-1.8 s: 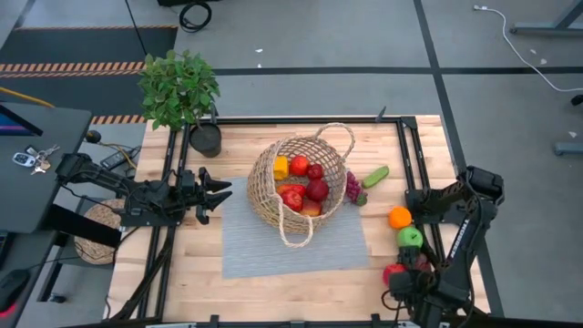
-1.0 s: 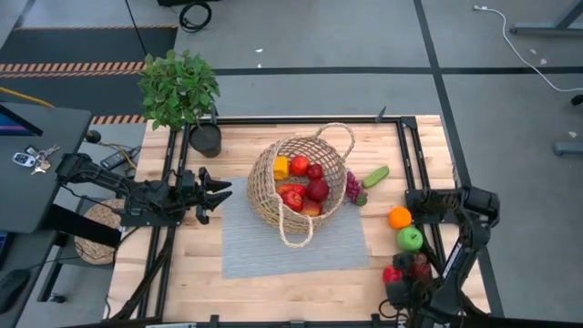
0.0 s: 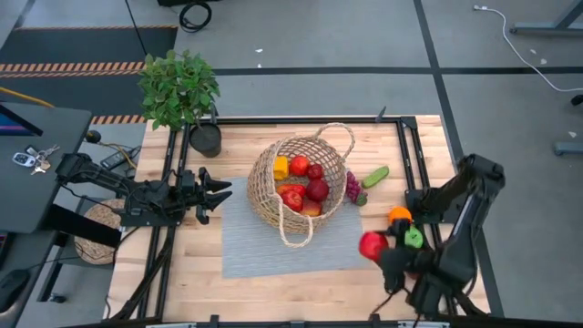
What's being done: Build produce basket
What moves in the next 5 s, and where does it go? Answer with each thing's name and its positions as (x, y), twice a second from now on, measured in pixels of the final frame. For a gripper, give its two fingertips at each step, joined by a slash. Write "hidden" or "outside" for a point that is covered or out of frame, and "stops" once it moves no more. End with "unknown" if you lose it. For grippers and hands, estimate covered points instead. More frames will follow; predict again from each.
red pomegranate: (373, 246) (346, 199) (321, 184) (306, 178) (312, 175) (317, 169) (315, 162) (310, 159) (302, 180) stops
robot's right gripper: (373, 257)/(375, 232) (340, 213)/(348, 187) (306, 185)/(310, 160) (308, 197)/(303, 172) (315, 189)/(306, 166) (324, 171)/(311, 155) (318, 182)/(311, 159) (306, 167)/(314, 151) (300, 195)/(305, 177) (304, 198)/(304, 178) (307, 193)/(308, 170)

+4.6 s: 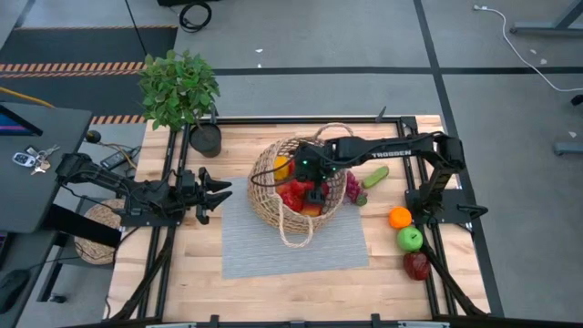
orange: (400, 217) (400, 217) (400, 217) (400, 217) (400, 217) (400, 217) (399, 215) (381, 210) (351, 198) (320, 184) (307, 183)
robot's right gripper: (303, 198)/(304, 176) (311, 195)/(312, 172) (353, 206)/(358, 183) (367, 217)/(371, 199) (390, 229)/(396, 211) (393, 225)/(396, 206) (397, 227)/(397, 208) (380, 226)/(380, 210) (338, 201)/(338, 182) (318, 192)/(316, 171) (306, 193)/(305, 172)

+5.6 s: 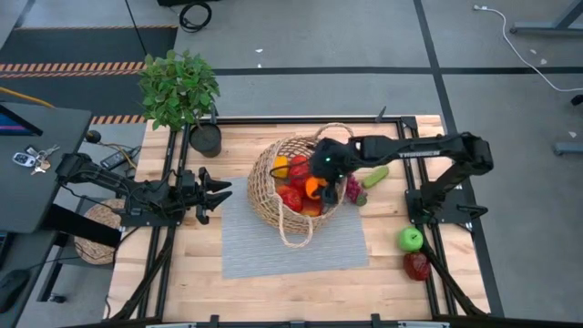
orange: (317, 188) (322, 195) (325, 201) stops
green apple: (410, 240) (410, 240) (410, 240) (410, 240) (410, 240) (410, 240) (410, 240) (410, 240) (410, 240) (407, 239) (395, 234)
robot's right gripper: (312, 195)/(314, 180) (314, 205)/(316, 186) (322, 197)/(326, 173) (354, 196)/(359, 176) (367, 194)/(365, 175) (372, 187)/(367, 168) (371, 184)/(368, 165) (382, 208)/(382, 188) (404, 239)/(415, 220) (412, 244)/(426, 228) (403, 242)/(417, 227)

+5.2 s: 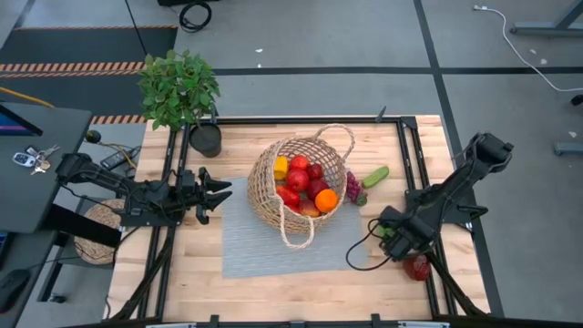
green apple: (388, 231) (357, 221) (345, 216) (345, 215) (343, 217) (343, 219) (344, 225) (340, 234) (326, 200) (320, 175) (317, 169)
robot's right gripper: (390, 239)/(403, 223) (355, 234)/(364, 216) (346, 224)/(357, 206) (346, 218)/(358, 201) (338, 225)/(349, 204) (332, 224)/(341, 204) (334, 231)/(340, 211) (331, 252)/(333, 225) (310, 213)/(313, 184) (317, 185)/(308, 167) (317, 176)/(303, 168)

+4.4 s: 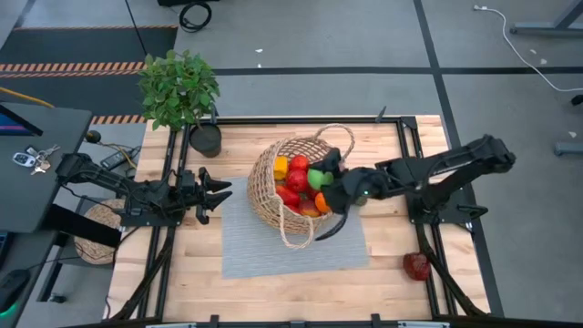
green apple: (321, 177) (317, 170) (314, 164) (310, 161) (304, 171) (300, 174) (301, 162) (301, 169) (301, 167) (309, 159) (315, 151)
robot's right gripper: (315, 188)/(308, 167) (317, 178)/(303, 170) (307, 178)/(301, 158) (298, 168)/(308, 146) (290, 181)/(299, 161) (286, 170)/(298, 170) (287, 154)/(298, 169) (287, 163)/(298, 171) (289, 171)/(296, 162) (296, 168)/(298, 148) (306, 162)/(309, 141)

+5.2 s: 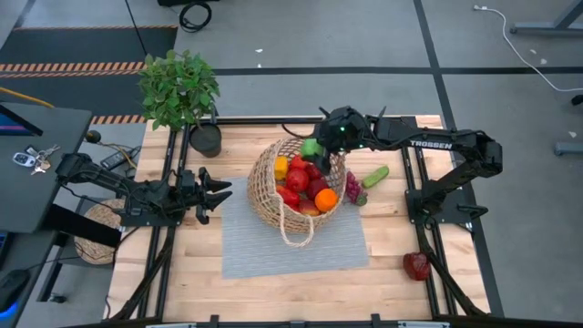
green apple: (313, 149) (311, 149) (319, 177) (319, 172) stops
robot's right gripper: (302, 159)/(307, 139) (298, 158)/(304, 139) (311, 189)/(310, 169) (306, 194)/(303, 169) (350, 222)/(343, 196) (386, 216)/(384, 195) (383, 211)/(385, 191) (371, 199)/(371, 179) (344, 195)/(339, 175) (366, 183)/(362, 164) (392, 184)/(382, 166)

